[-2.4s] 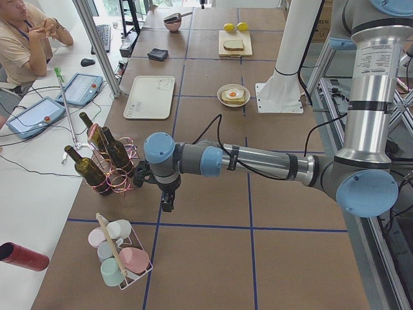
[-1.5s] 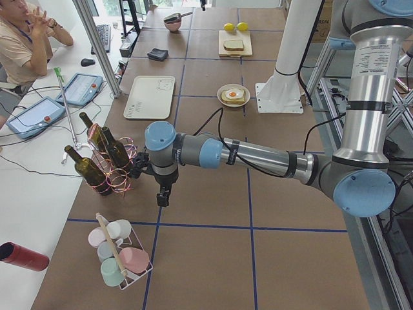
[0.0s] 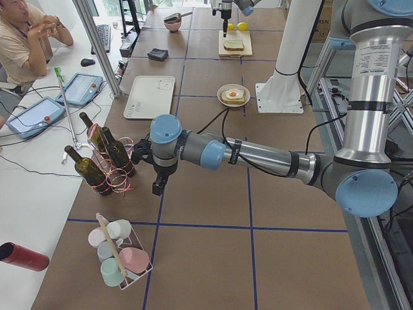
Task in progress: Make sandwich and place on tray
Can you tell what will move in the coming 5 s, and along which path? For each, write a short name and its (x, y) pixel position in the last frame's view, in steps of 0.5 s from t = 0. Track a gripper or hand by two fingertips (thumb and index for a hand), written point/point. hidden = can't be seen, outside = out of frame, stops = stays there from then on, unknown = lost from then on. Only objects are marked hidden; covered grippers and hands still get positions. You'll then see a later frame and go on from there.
plain bread slice: (234, 45) (234, 45) (234, 45) (234, 45) (233, 45) (230, 48) (226, 53) (225, 72) (230, 85) (233, 91) hidden
hand on the left: (45, 23)/(55, 23) (42, 18)/(51, 18) (42, 18)/(52, 18) (42, 19)/(53, 19) (43, 20)/(53, 20) (43, 20)/(53, 20) (43, 20)/(53, 18) (42, 19)/(47, 13) (42, 20)/(49, 17) (41, 18)/(48, 14) (41, 17)/(47, 13)
hand on the right: (44, 18)/(43, 25) (40, 16)/(40, 9) (40, 17)/(39, 9) (40, 17)/(39, 9) (40, 17)/(39, 10) (40, 17)/(39, 12) (41, 17)/(39, 12) (43, 16)/(42, 9) (42, 17)/(43, 9) (41, 15)/(38, 9) (39, 14)/(35, 10)
robot's left gripper: (160, 192)/(170, 172) (161, 191)/(171, 172) (162, 191)/(172, 171) (162, 191)/(172, 171) (162, 191)/(172, 171) (162, 190)/(172, 170) (164, 188)/(173, 168) (164, 188)/(174, 168) (164, 188)/(173, 168) (165, 184)/(175, 165) (175, 165)/(186, 149)
robot's right gripper: (225, 38)/(225, 35) (229, 41)/(229, 38) (233, 43)/(233, 41) (234, 43)/(234, 42) (234, 43)/(234, 42) (234, 41)/(234, 41) (227, 48)/(227, 48) (226, 68)/(226, 68) (233, 83)/(234, 83) (236, 86)/(236, 86) (233, 86)/(235, 87)

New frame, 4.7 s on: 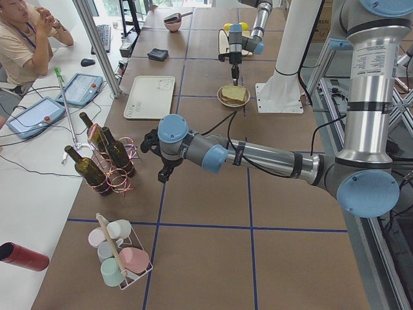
plain bread slice: (234, 93) hidden hidden hidden (234, 93) (234, 93) (234, 93) (230, 89) (221, 79) (209, 70) (182, 75)
round white plate: (234, 96) (234, 96) (234, 96) (234, 96) (234, 96) (234, 96) (234, 96) (230, 92) (221, 81) (210, 72) (183, 78)
bread slice with fried egg: (234, 96) hidden hidden hidden (234, 96) (234, 96) (234, 96) (230, 92) (221, 81) (209, 73) (182, 78)
hand on the left: (41, 16)/(46, 11) (41, 18)/(48, 14) (41, 20)/(49, 17) (40, 22)/(50, 20) (40, 21)/(49, 19) (39, 21)/(48, 19) (39, 20)/(48, 19) (38, 20)/(46, 18) (37, 19)/(44, 16) (35, 19)/(42, 15) (35, 18)/(41, 12)
hand on the right: (40, 13)/(35, 8) (39, 14)/(35, 11) (38, 16)/(34, 14) (37, 17)/(33, 16) (36, 16)/(31, 16) (36, 16)/(31, 15) (36, 16)/(31, 15) (35, 16)/(30, 15) (35, 17)/(31, 15) (35, 17)/(31, 14) (35, 15)/(31, 11)
robot's left gripper: (166, 179)/(178, 161) (185, 153)/(194, 137) (216, 122)/(218, 105) (233, 110)/(231, 96) (233, 109)/(232, 102) (235, 109)/(234, 104) (237, 110)/(236, 105) (237, 108)/(237, 105) (237, 98)/(237, 97) (220, 85)/(220, 84) (198, 87)/(198, 86)
robot's right gripper: (235, 87)/(235, 87) (230, 83)/(233, 84) (214, 65)/(219, 66) (203, 44)/(207, 45) (202, 41)/(206, 42) (202, 41)/(206, 42) (202, 41)/(206, 42) (203, 41)/(207, 42) (203, 41)/(207, 42) (205, 41)/(209, 41) (208, 39)/(212, 40)

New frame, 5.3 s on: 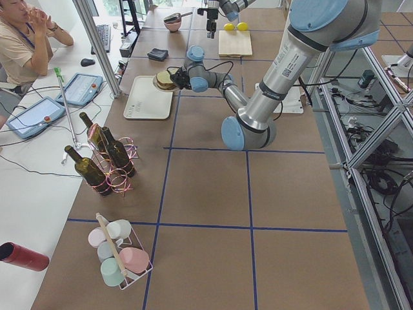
plain bread slice: (168, 78) (160, 83) (152, 87) (148, 91) stops
round white plate: (168, 81) (160, 86) (152, 91) (148, 94) stops
bread slice with fried egg: (168, 81) (160, 86) (152, 91) (148, 94) stops
hand on the left: (34, 17)/(40, 10) (33, 18)/(38, 9) (33, 18)/(36, 8) (33, 18)/(35, 7) (35, 19)/(39, 10) (37, 22)/(45, 18) (36, 23)/(45, 20) (34, 23)/(42, 19) (33, 23)/(39, 18) stops
hand on the right: (35, 15)/(32, 10) (34, 15)/(30, 8) (33, 16)/(29, 7) (35, 16)/(31, 7) (37, 17)/(34, 10) (36, 18)/(33, 19) (35, 18)/(32, 20) (34, 17)/(32, 19) stops
robot's left gripper: (185, 88)/(184, 88) (169, 93)/(168, 92) (163, 98)/(163, 97) (161, 99)/(160, 99) (161, 99)/(159, 97) (172, 98)/(170, 95) (181, 114)/(180, 110) (171, 148)/(173, 144) (161, 188)/(165, 183) (181, 200)/(185, 190) (189, 208)/(196, 185)
robot's right gripper: (209, 39)/(213, 40) (209, 40)/(212, 40) (208, 40)/(211, 40) (208, 40)/(211, 40) (208, 40)/(211, 40) (207, 38)/(211, 39) (203, 30)/(206, 30) (201, 20)/(201, 16) (203, 7)/(202, 3) (208, 4)/(207, 0) (213, 4)/outside

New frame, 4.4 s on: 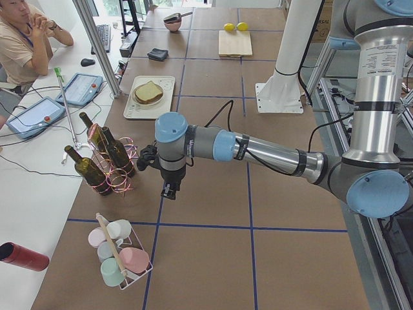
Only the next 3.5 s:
hand on the left: (32, 23)/(37, 16) (33, 23)/(39, 17) (34, 23)/(41, 18) (31, 29)/(41, 28) (33, 28)/(43, 29) (38, 25)/(46, 25) (47, 33)/(55, 32) (57, 45)/(65, 44)
hand on the right: (33, 18)/(32, 15) (34, 18)/(31, 16) (34, 19)/(31, 18) (39, 28)/(34, 30) (42, 30)/(37, 32) (43, 28)/(39, 29) (44, 37)/(42, 39) (45, 49)/(46, 54)
robot's left gripper: (178, 199)/(181, 191) (189, 207)/(195, 185) (183, 210)/(191, 188) (182, 215)/(190, 193) (185, 218)/(192, 195) (188, 221)/(194, 198) (187, 221)/(193, 198) (184, 219)/(191, 196)
robot's right gripper: (207, 4)/(206, 0) (212, 4)/outside (215, 4)/outside stops

